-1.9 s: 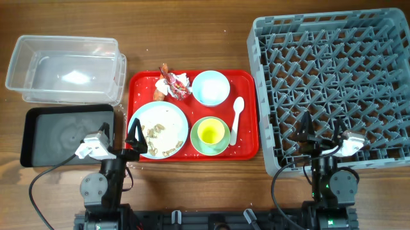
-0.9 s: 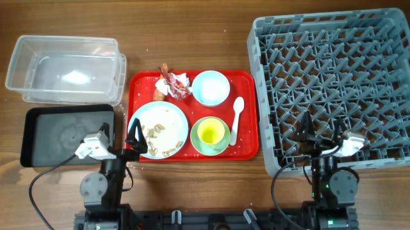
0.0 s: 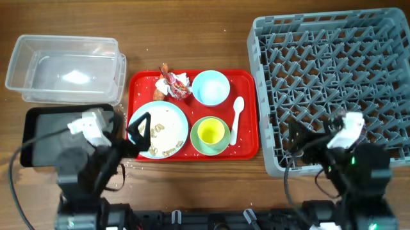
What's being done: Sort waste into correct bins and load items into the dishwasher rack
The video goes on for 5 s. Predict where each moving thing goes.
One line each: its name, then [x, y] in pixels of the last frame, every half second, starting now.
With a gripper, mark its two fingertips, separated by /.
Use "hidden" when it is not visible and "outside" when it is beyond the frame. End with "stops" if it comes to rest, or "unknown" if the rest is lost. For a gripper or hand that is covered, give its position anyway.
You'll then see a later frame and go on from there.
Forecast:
yellow cup: [211, 132] [211, 132] [208, 125] [201, 114] [196, 108] [190, 101] [204, 109] [205, 108] [220, 96] [231, 88] [228, 88]
light blue bowl: [211, 88] [211, 88] [211, 88] [211, 88] [211, 88] [211, 88] [211, 88] [211, 88] [210, 88] [198, 84] [198, 84]
white plastic spoon: [236, 120] [236, 120] [236, 120] [236, 120] [236, 120] [236, 120] [236, 120] [236, 120] [236, 120] [242, 130] [242, 130]
robot's left gripper: [120, 115]/[148, 114] [153, 117]/[174, 113] [200, 130]/[205, 130] [190, 103]/[190, 103] [192, 110]/[192, 110] [180, 100]/[180, 100] [195, 110]/[195, 110] [195, 107]/[195, 107] [188, 102]/[199, 103] [188, 102]/[193, 101] [184, 108]/[202, 109]
robot's right gripper: [291, 120]/[323, 121] [273, 112]/[301, 121] [275, 110]/[300, 119] [250, 103]/[261, 99] [220, 124]/[217, 103] [217, 125]/[215, 103] [211, 121]/[211, 102] [206, 125]/[207, 106] [231, 117]/[241, 107] [237, 111]/[253, 101] [238, 96]/[258, 93]

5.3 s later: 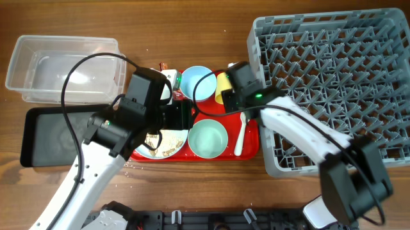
yellow cup: [227, 88] [227, 82] [225, 79] [229, 80] [242, 101] [241, 112] [227, 123] [211, 136] [205, 141] [206, 121] [195, 101]
carrot: [160, 81] [160, 81] [158, 81] [150, 79] [146, 78] [145, 78] [145, 78] [145, 78] [145, 78] hidden hidden
robot's left gripper: [177, 109]/[198, 111] [176, 111]/[198, 111] [175, 111]/[197, 112] [174, 111]/[197, 112] [190, 106]/[211, 108] [213, 115]/[230, 124] [197, 114]/[216, 122] [157, 112]/[183, 115] [181, 132]/[200, 134] [195, 138]/[195, 138] [193, 106]/[193, 106]
robot's right gripper: [229, 97]/[247, 92] [233, 81]/[246, 78] [224, 74]/[237, 69] [238, 78]/[238, 77] [254, 100]/[255, 99] [256, 109]/[257, 109] [240, 119]/[241, 119] [214, 140]/[229, 137] [253, 101]/[271, 104] [252, 109]/[272, 113] [218, 99]/[233, 90]

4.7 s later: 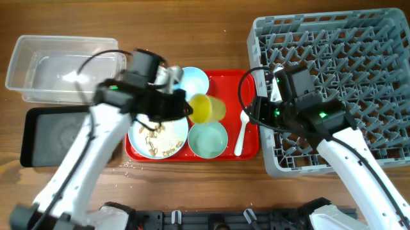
yellow cup: [207, 109] [187, 95] [187, 95] [192, 102] [189, 106] [230, 119] [282, 134] [286, 133] stops
green bowl: [208, 139] [208, 139] [208, 139] [208, 139] [208, 139] [208, 139] [208, 139] [214, 133] [225, 124] [281, 90] [346, 51]
robot's left gripper: [193, 111]/[193, 111] [187, 102]/[187, 102] [174, 97]/[174, 97] [187, 102]/[187, 102] [187, 100]/[188, 100] [172, 100]/[185, 95] [169, 103]/[184, 97] [138, 114]/[164, 100] [89, 125]/[116, 102] stops
robot's right gripper: [246, 109]/[265, 110] [214, 112]/[226, 101] [206, 112]/[210, 91] [204, 110]/[203, 94] [199, 113]/[198, 97] [278, 118]/[299, 121] [278, 125]/[304, 131] [228, 116]/[247, 113] [229, 139]/[230, 139] [347, 68]/[347, 68] [361, 51]/[361, 51]

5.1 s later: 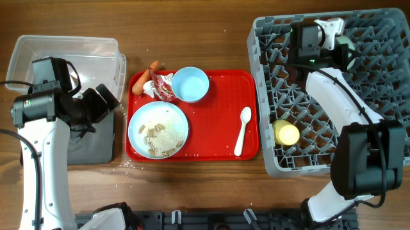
green bowl: [343, 52] [327, 61] [301, 92] hidden hidden [304, 92] [304, 92] [304, 92] [304, 92] hidden [304, 92]
light blue bowl: [190, 84] [190, 85] [187, 86] [211, 75] [244, 59] [341, 66] [381, 65] [374, 68] [359, 79] [345, 85] [343, 86]
robot's right gripper: [354, 54]/[354, 54] [343, 71]/[344, 71] [292, 76]/[308, 78] [197, 86]/[207, 87] [235, 78]/[235, 78] [401, 76]/[402, 76] [381, 67]/[382, 67] [392, 66]/[393, 66] [367, 66]/[383, 62] [286, 61]/[307, 58] [268, 98]/[305, 91]

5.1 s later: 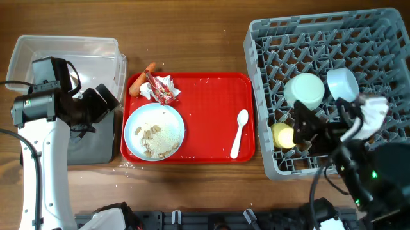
red wrapper: [161, 89] [161, 89] [161, 89] [162, 88] [168, 85] [140, 70] hidden hidden hidden [85, 76] [79, 74]
crumpled white napkin: [159, 88] [159, 88] [159, 88] [159, 88] hidden hidden [140, 98] [132, 81] [120, 53] [100, 76] [100, 76]
robot's left gripper: [89, 125]/[116, 103] [89, 125]/[115, 102] [89, 125]/[115, 102] [123, 90]/[143, 76] [163, 94]/[165, 94] [145, 74]/[145, 74] [73, 74]/[92, 59] [129, 101]/[148, 93] [134, 70]/[134, 70] [124, 69]/[145, 64] [138, 81]/[147, 81]
robot's right gripper: [293, 100]/[332, 96] [290, 116]/[320, 116] [288, 116]/[315, 117] stops

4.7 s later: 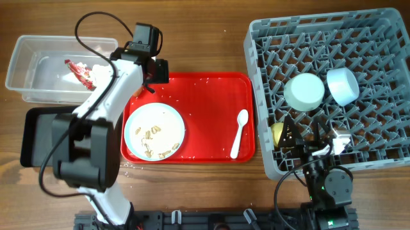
light blue plate: [154, 132] [154, 132] [154, 132] [154, 132] [154, 132] [154, 131] [145, 126] [109, 120] [80, 120] [128, 101] [224, 73]
carrot: [142, 80] [142, 82] [141, 82] [122, 99] [99, 121] [80, 138] stops
rice and peanut scraps: [157, 138] [157, 138] [157, 138] [157, 138] [157, 138] [157, 138] [148, 132] [110, 133] [85, 139] [78, 139] [77, 139]
robot's left gripper: [140, 75]/[163, 74] [143, 80]/[143, 80] [132, 88]/[147, 88] [114, 84]/[122, 81] [88, 152]/[97, 126] [184, 132]/[193, 133] [180, 126]/[180, 126] [121, 101]/[121, 100] [66, 109]/[66, 109] [127, 93]/[127, 93] [269, 47]/[269, 47]

